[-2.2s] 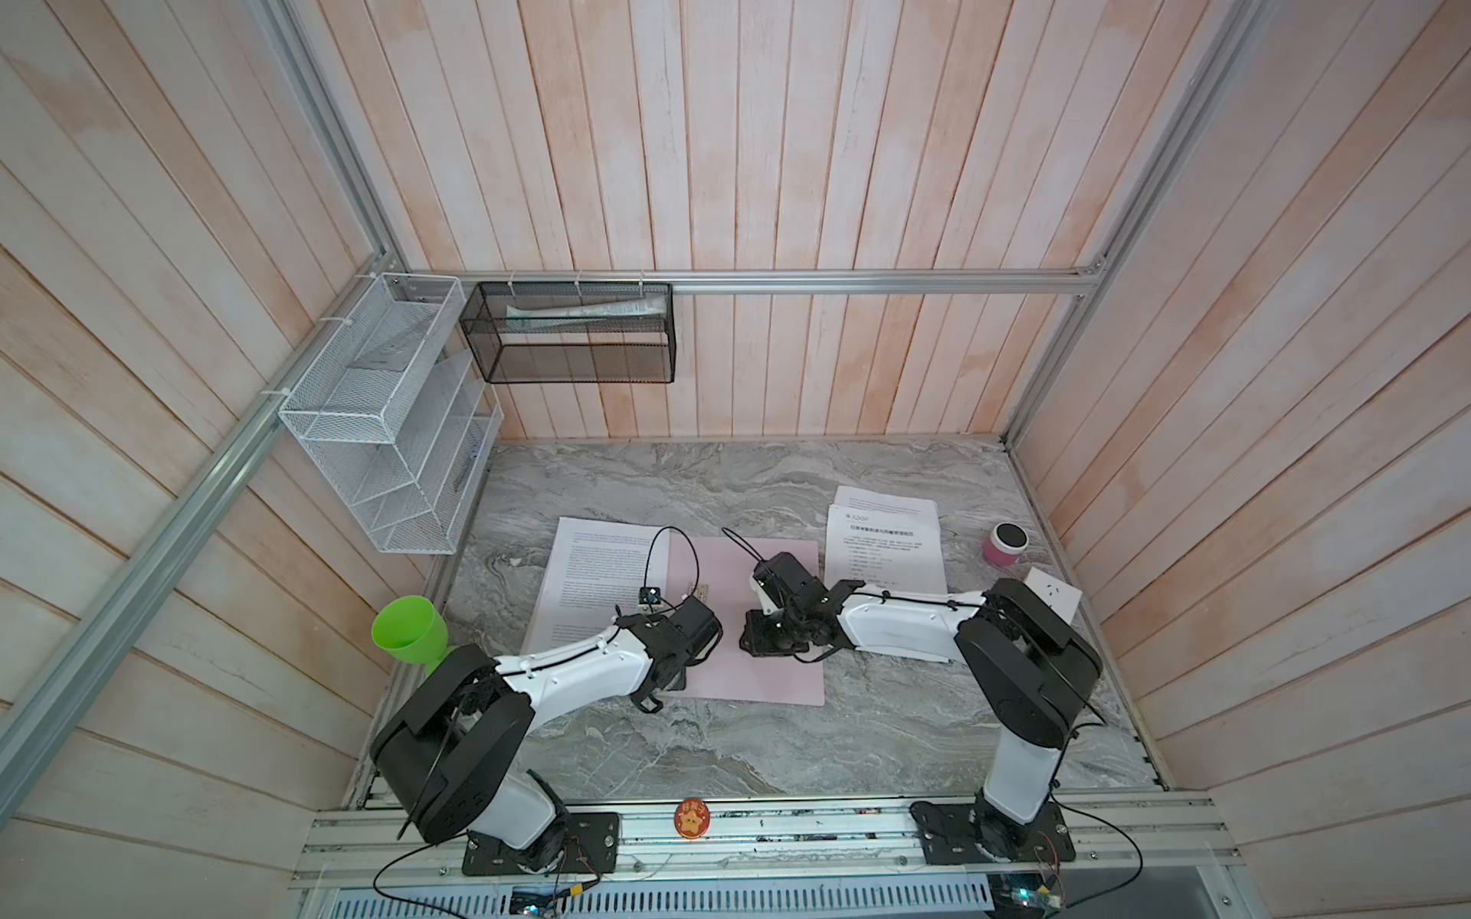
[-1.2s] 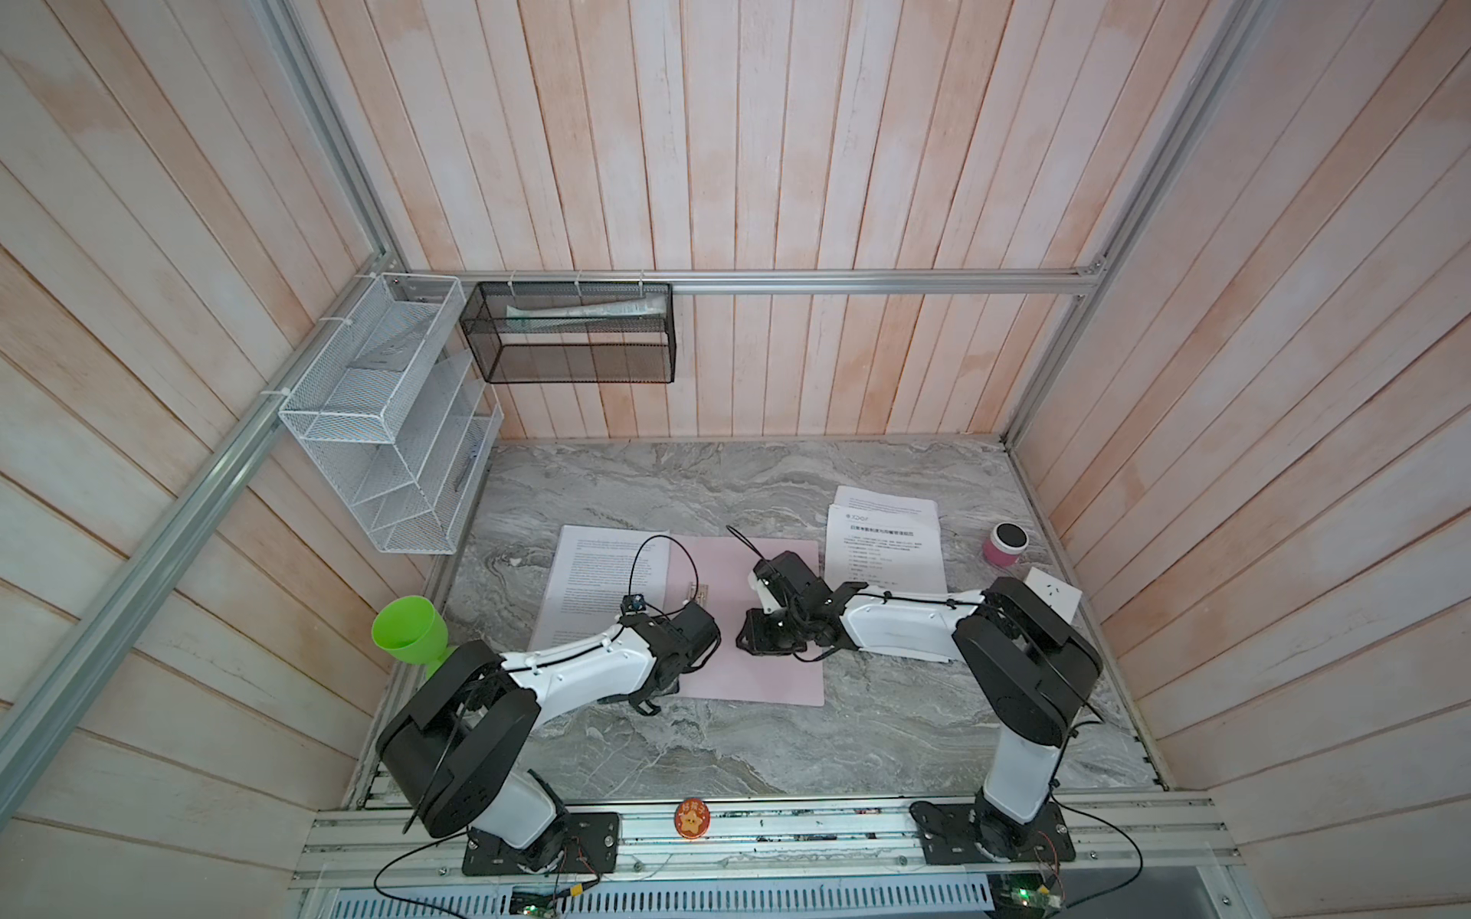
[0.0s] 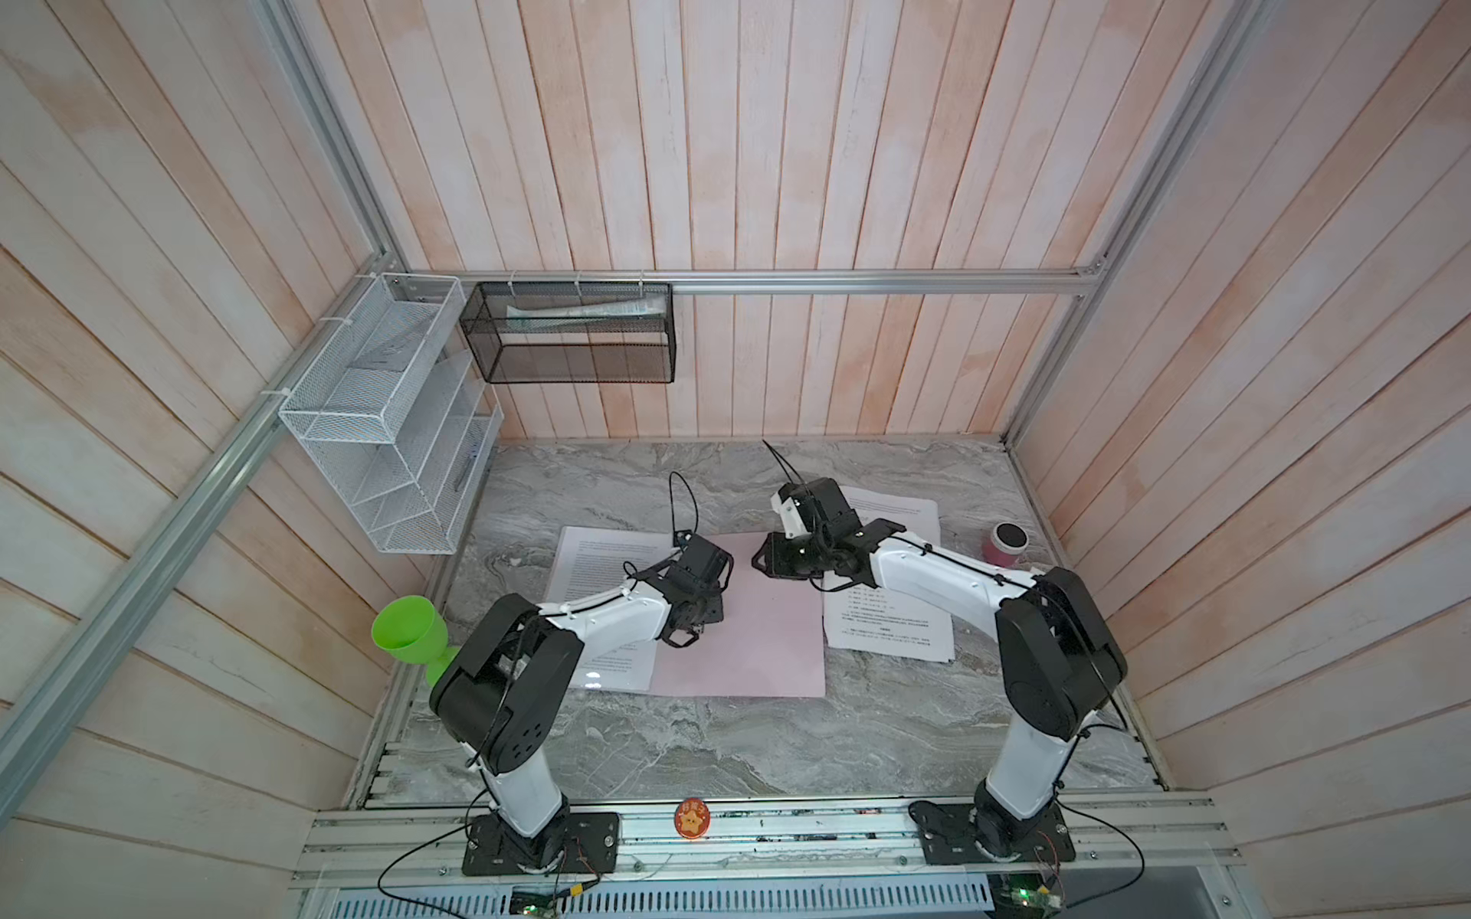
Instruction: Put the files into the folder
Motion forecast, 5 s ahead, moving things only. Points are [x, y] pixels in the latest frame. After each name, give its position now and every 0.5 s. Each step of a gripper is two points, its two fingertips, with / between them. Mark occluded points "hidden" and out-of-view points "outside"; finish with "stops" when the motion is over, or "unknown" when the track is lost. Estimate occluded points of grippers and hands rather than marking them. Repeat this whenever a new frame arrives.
robot's left gripper: [686, 603]/[711, 601] [693, 595]/[711, 592] [693, 583]/[703, 580] [685, 563]/[694, 560] [665, 554]/[697, 543] [612, 653]/[638, 640] [621, 668]/[641, 654] stops
robot's right gripper: [753, 561]/[763, 563] [762, 566]/[771, 568] [767, 561]/[776, 563] [764, 556]/[772, 558] [744, 562]/[749, 563] [700, 596]/[701, 596] [697, 602]/[699, 602] [697, 608]/[700, 608] stops

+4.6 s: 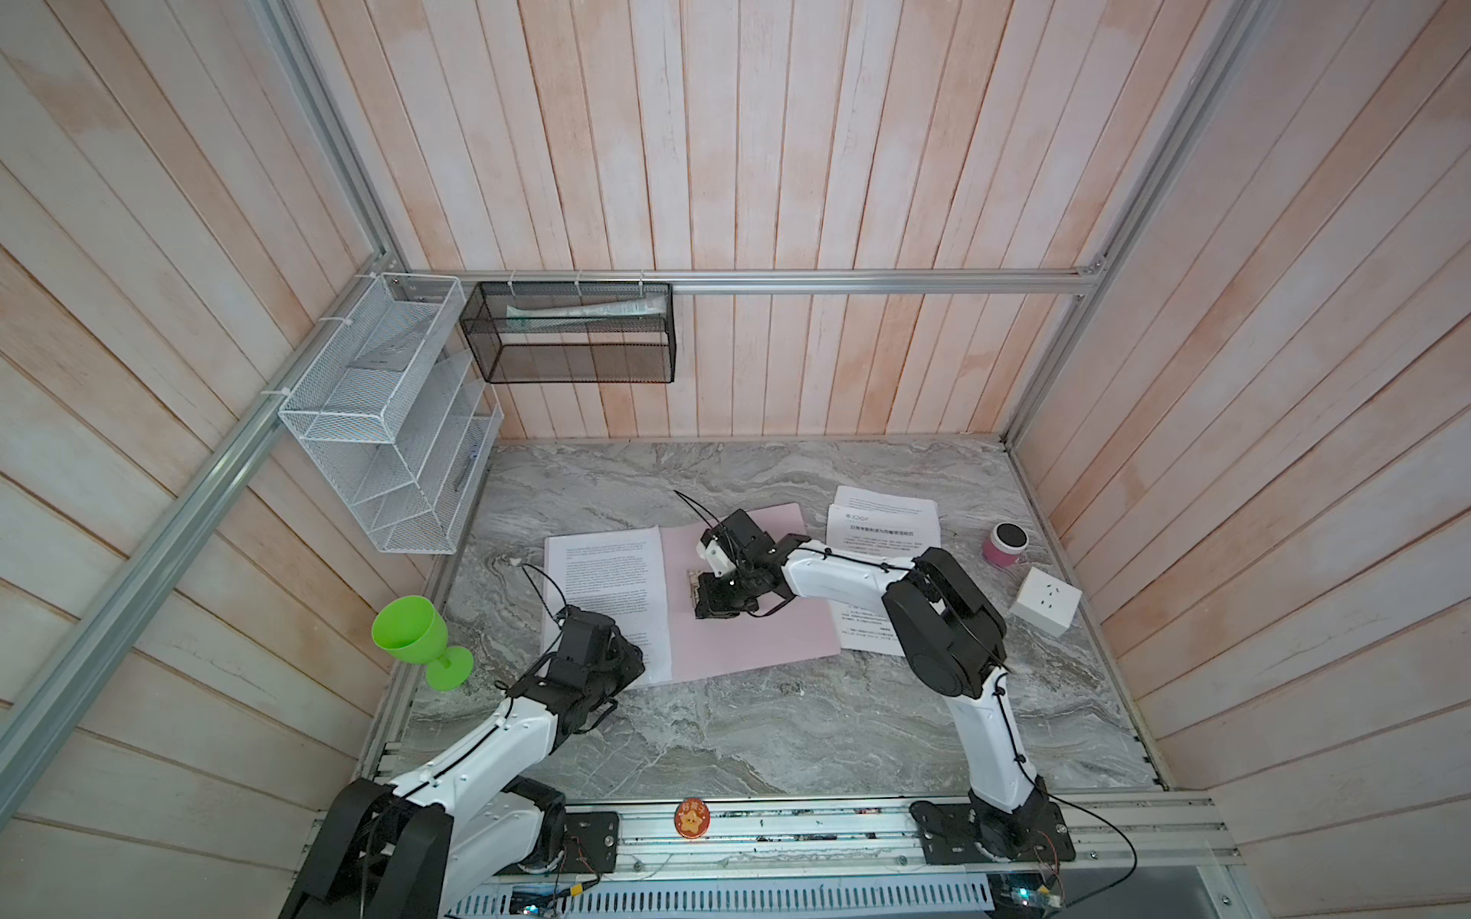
robot's left gripper: [621, 668]/[640, 653] [626, 666]/[644, 651] [627, 665]/[645, 650] [627, 664]/[645, 649] [618, 653]/[647, 636] [642, 576]/[675, 565] [706, 569]/[740, 565] [738, 581]/[770, 580] [797, 576]/[827, 577] [809, 600]/[838, 601] [811, 610]/[838, 611]
robot's right gripper: [696, 613]/[697, 613] [704, 616]/[704, 616] [708, 607]/[708, 607] [717, 583]/[720, 584] [752, 589]/[757, 591] [839, 540]/[847, 542] [890, 535]/[909, 537] [933, 556]/[959, 567] [935, 592]/[955, 605] [931, 595]/[949, 607] [929, 593]/[943, 603]

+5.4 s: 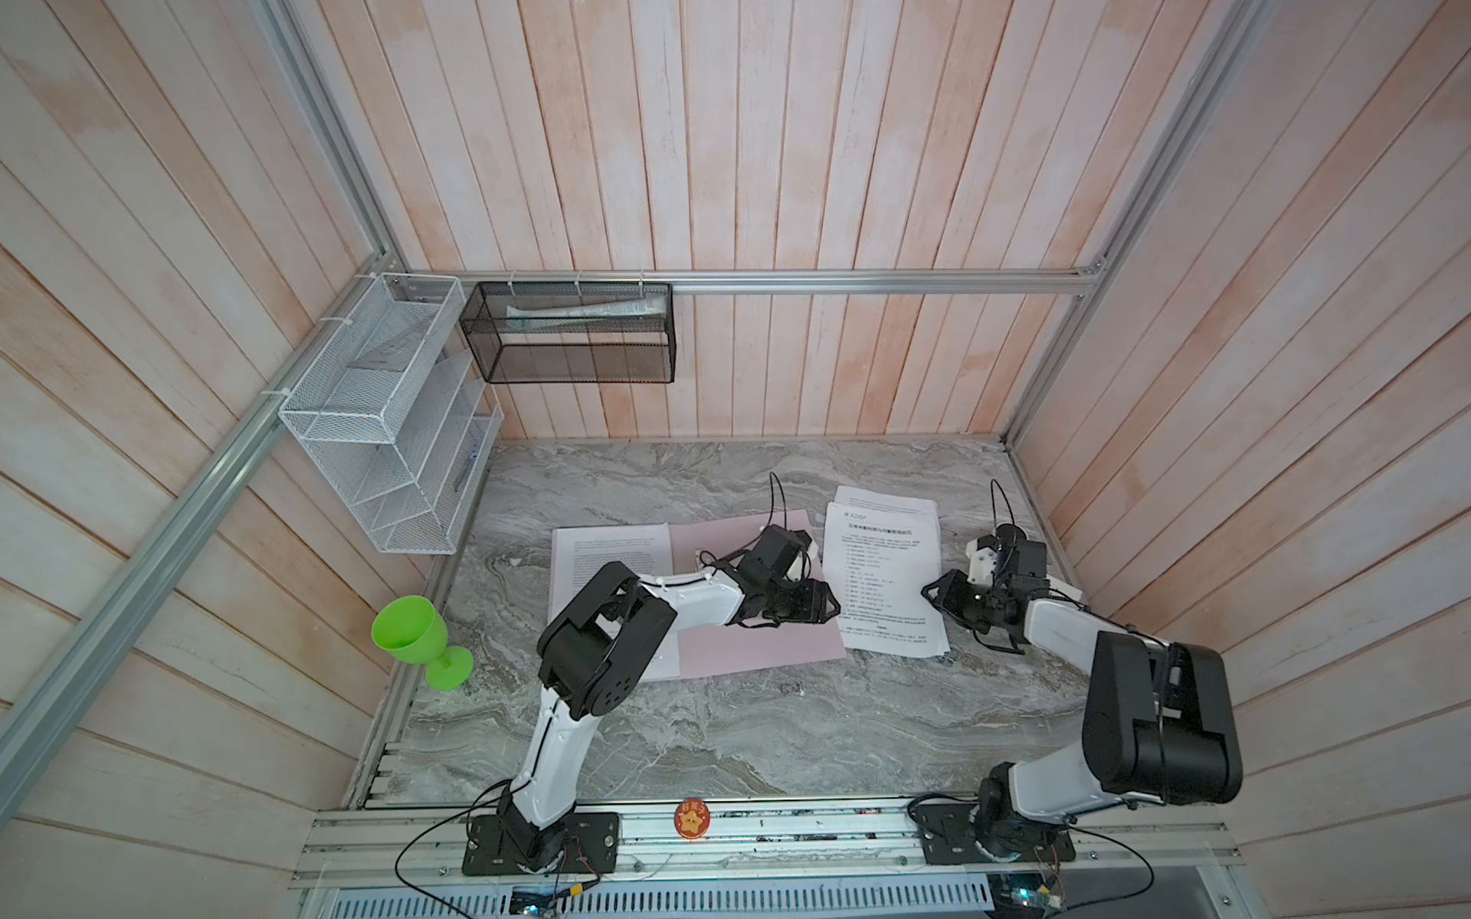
white sheet with bold title: [885, 579] [885, 581] [885, 585] [886, 586] [899, 573] [927, 542] [909, 505] [813, 482] [754, 511] [767, 558] [772, 554]
robot's left gripper: [813, 610]/[840, 610] [813, 610]/[840, 610] [813, 610]/[840, 610] [813, 610]/[840, 610] [812, 608]/[838, 608] [786, 561]/[812, 559] [743, 568]/[769, 564] [662, 574]/[693, 565] [636, 589]/[670, 578] stops
robot's right gripper: [924, 591]/[936, 599] [921, 604]/[931, 611] [921, 606]/[931, 614] [922, 621]/[929, 629] [926, 616]/[926, 616] [935, 564]/[935, 564] [950, 476]/[950, 476] [799, 465]/[799, 465] [802, 548]/[802, 548] [808, 580]/[808, 580] [801, 551]/[801, 552]

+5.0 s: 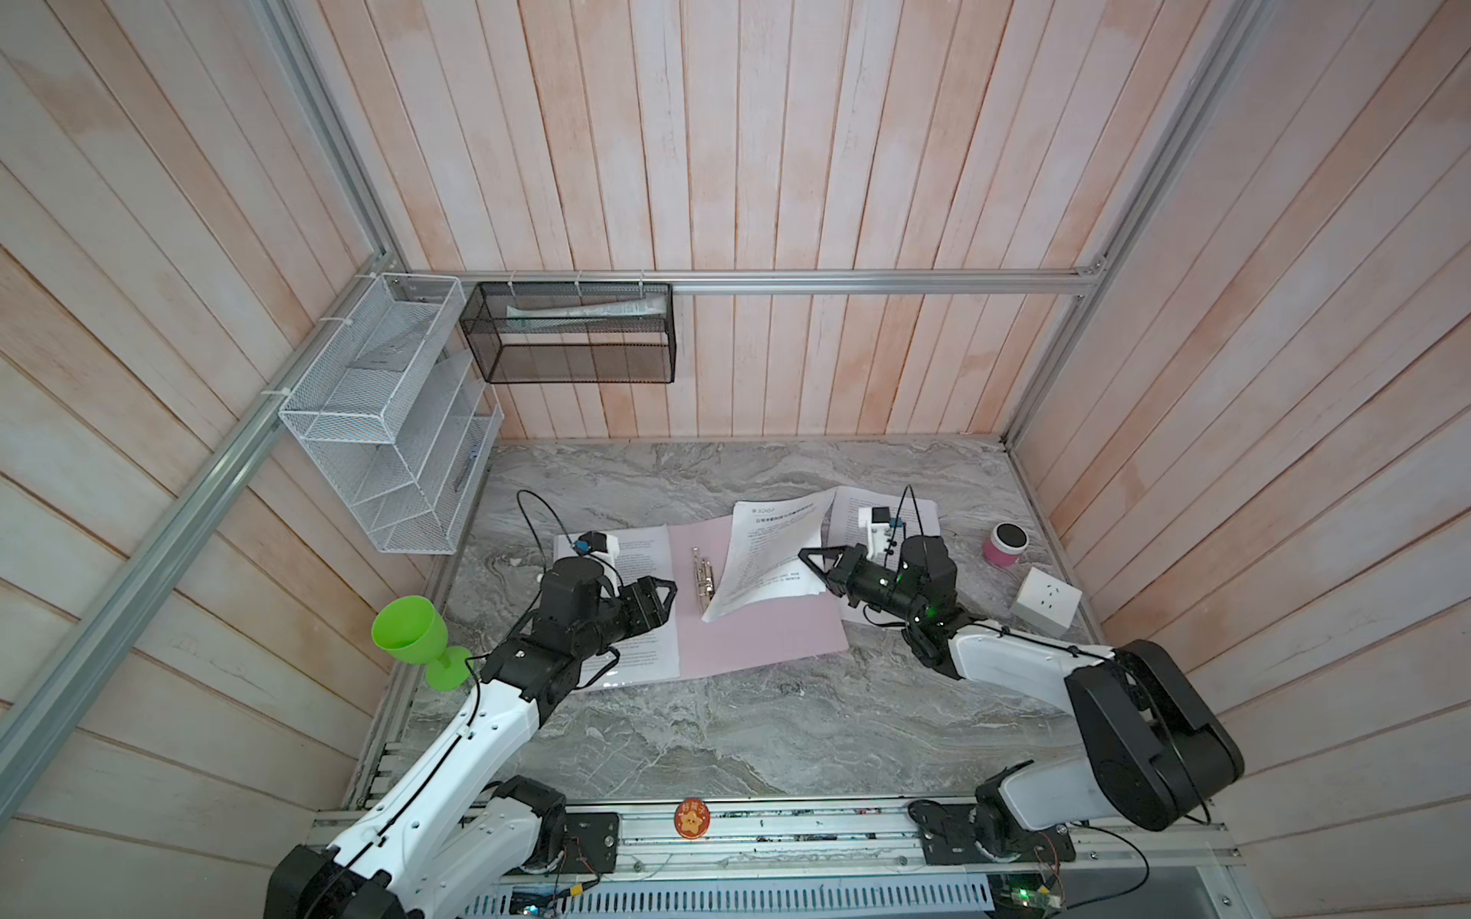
white sheet with bold title: [772, 554] [751, 526] [754, 569] [766, 591] [775, 600] [768, 547] [752, 572] [758, 585] [765, 594] stops
robot's left gripper: [642, 599]/[674, 587] [642, 601]/[674, 589] [642, 608]/[674, 596] [641, 620]/[672, 608] [640, 625]/[670, 612] stops
robot's right gripper: [801, 551]/[801, 552] [773, 505]/[773, 505] [790, 578]/[790, 578] [816, 613]/[816, 613] [811, 625]/[811, 625] [785, 538]/[785, 538] [785, 587]/[785, 587] [806, 619]/[806, 619] [806, 632]/[806, 632] [814, 625]/[814, 625] [818, 628]/[818, 628]

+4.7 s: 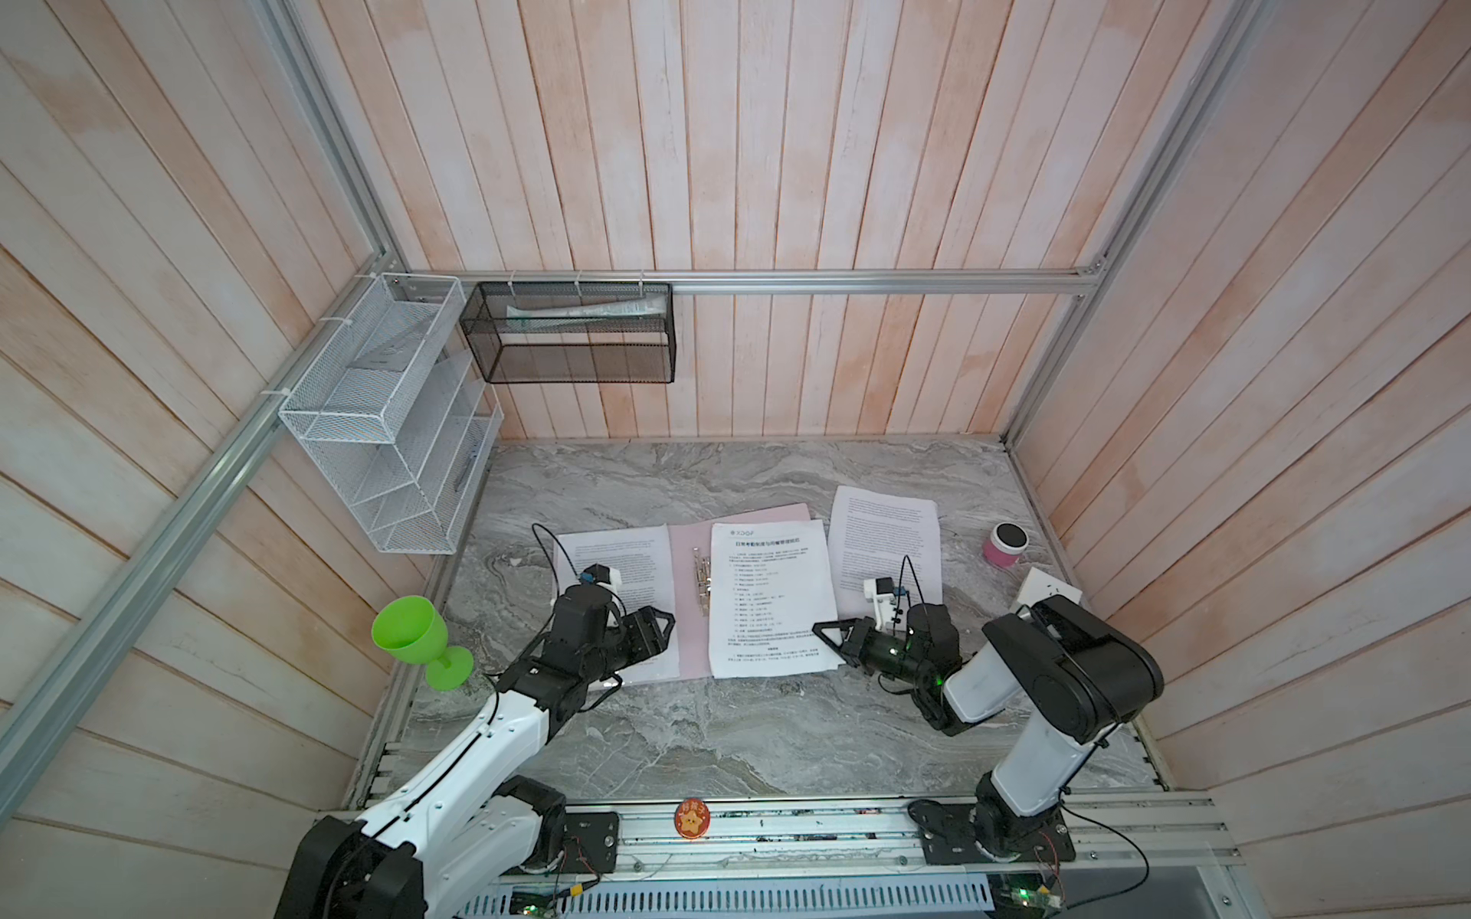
robot's left gripper: [642, 632]/[673, 619] [643, 632]/[672, 620] [643, 633]/[672, 620] [644, 631]/[673, 619] [645, 630]/[674, 618] [648, 633]/[676, 621] [648, 633]/[677, 621] [648, 633]/[677, 621] [648, 633]/[677, 621] [651, 610]/[681, 599] [691, 563]/[737, 555]
robot's right gripper: [815, 627]/[815, 627] [817, 632]/[817, 632] [818, 631]/[818, 631] [803, 620]/[803, 620] [797, 612]/[797, 612] [806, 617]/[806, 617] [806, 612]/[806, 612] [795, 610]/[795, 610] [791, 604]/[807, 610] [836, 594]/[862, 598] [885, 522]/[913, 527]

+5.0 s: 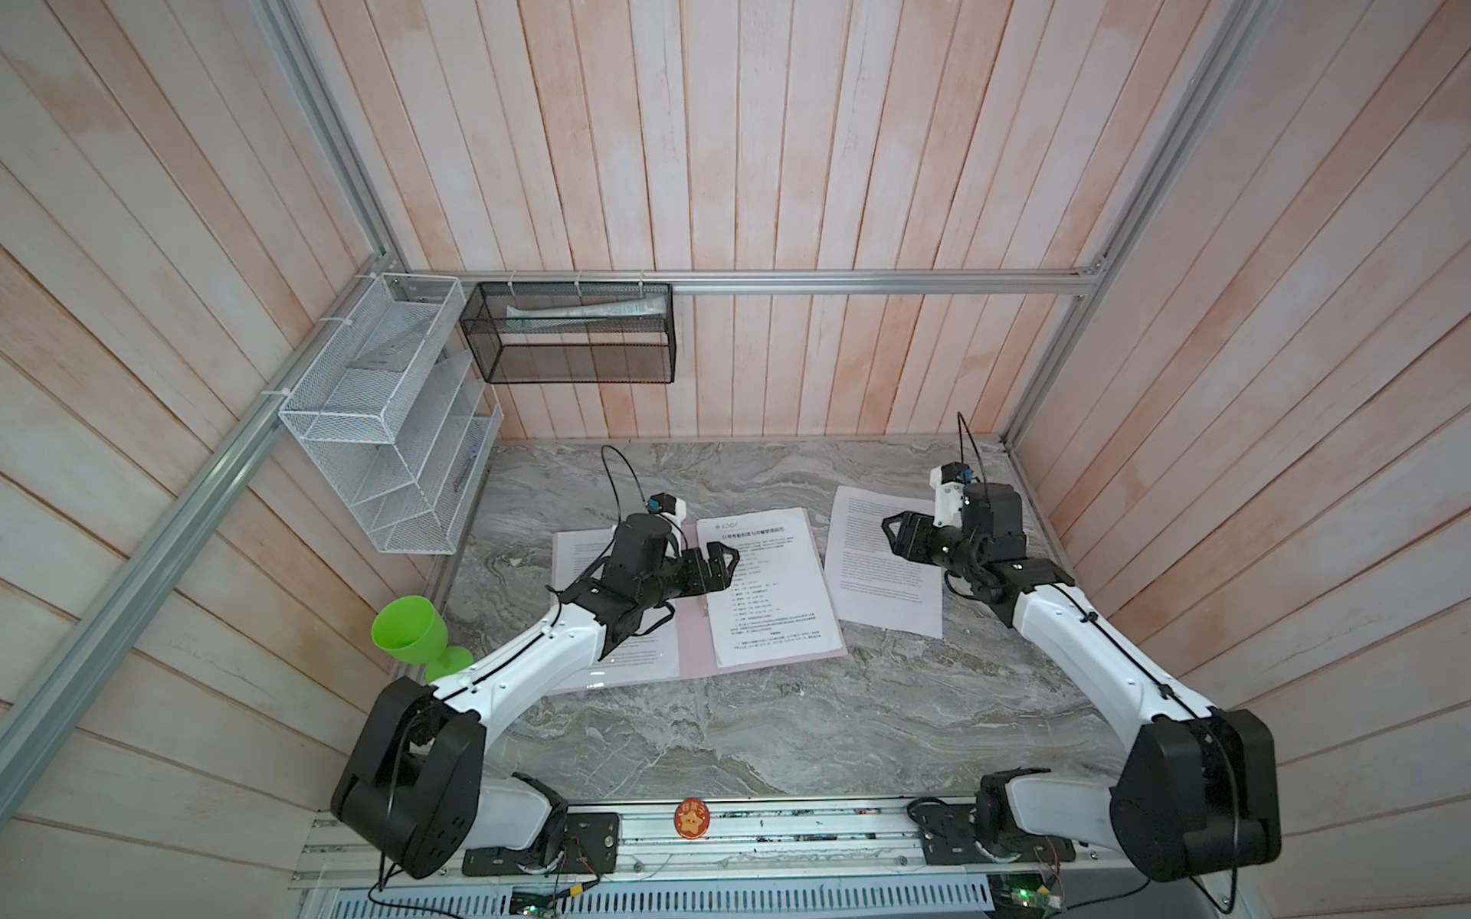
white sheet with dense text: [885, 561] [885, 561] [885, 561] [885, 561] [884, 561] [876, 558] [855, 551] [835, 541] [812, 532] [768, 519] [751, 515]
robot's left gripper: [691, 563]/[737, 555] [713, 528]/[760, 527] [724, 515]/[772, 520] [717, 539]/[763, 545] [712, 552]/[757, 557] [707, 554]/[753, 559] [710, 553]/[755, 557] [727, 555]/[769, 558] [748, 528]/[787, 531] [740, 549]/[780, 550] [722, 550]/[760, 549]
robot's right gripper: [885, 522]/[913, 527] [916, 512]/[946, 522] [947, 521]/[967, 535] [957, 536]/[971, 550] [928, 561]/[941, 574] [927, 565]/[938, 577] [900, 567]/[905, 578] [882, 559]/[885, 569] [854, 534]/[858, 543] [816, 512]/[818, 517] [794, 510]/[794, 510]

